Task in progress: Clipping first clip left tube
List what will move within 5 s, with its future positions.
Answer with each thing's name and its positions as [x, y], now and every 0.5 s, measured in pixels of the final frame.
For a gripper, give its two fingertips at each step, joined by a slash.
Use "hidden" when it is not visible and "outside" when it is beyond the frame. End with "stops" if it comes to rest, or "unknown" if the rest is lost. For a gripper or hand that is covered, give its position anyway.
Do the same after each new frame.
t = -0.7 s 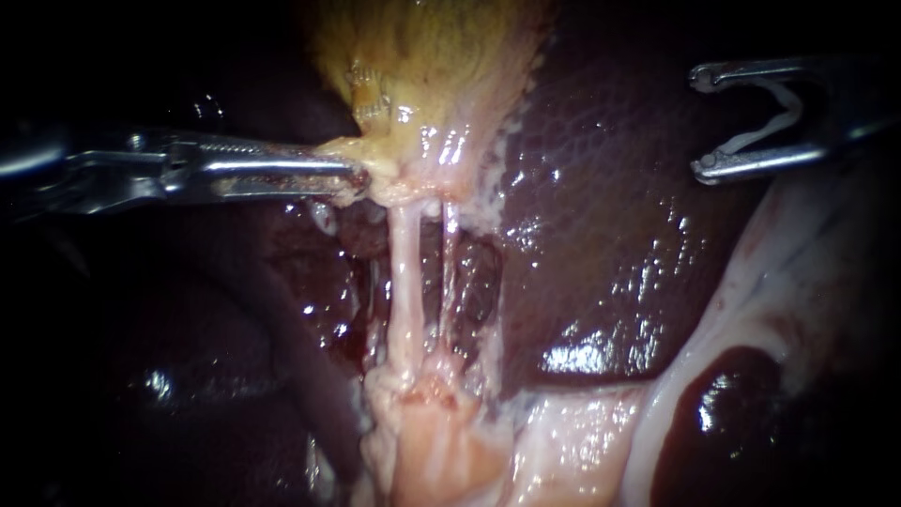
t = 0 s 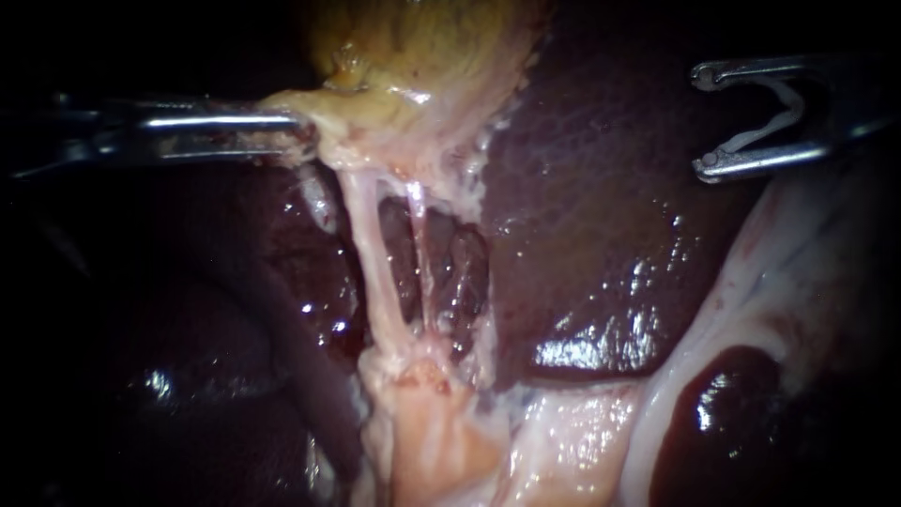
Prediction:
white surgical clip: [755, 118] [690, 169] [626, 220] [562, 264] [501, 282] [440, 299] [422, 297] [397, 307] [371, 327] [357, 361] [349, 373]
thick pale pink duct: [374, 263] [369, 259] [363, 254] [359, 251] [360, 253] [360, 255] [359, 254] [357, 258] [356, 262] [348, 275] [343, 280]
thin reddish artery: [425, 261] [419, 256] [412, 251] [407, 248] [407, 249] [407, 250] [410, 248] [402, 251] [402, 254] [404, 261] [401, 263]
left gripper: [315, 132]/[314, 149] [306, 125]/[304, 145] [296, 118]/[295, 141] [288, 113]/[287, 138] [288, 115]/[286, 140] [287, 117]/[286, 142] [287, 119]/[286, 143] [287, 121]/[286, 145] [291, 122]/[288, 146] stops
right gripper: [693, 75]/[695, 169] [629, 121]/[629, 222] [565, 168]/[562, 275] [503, 211]/[497, 321] [448, 237]/[439, 339] [393, 262]/[382, 358] [381, 262]/[369, 350] [359, 273]/[344, 359] [325, 297]/[314, 379] [306, 333]/[296, 414] [295, 353]/[288, 417]

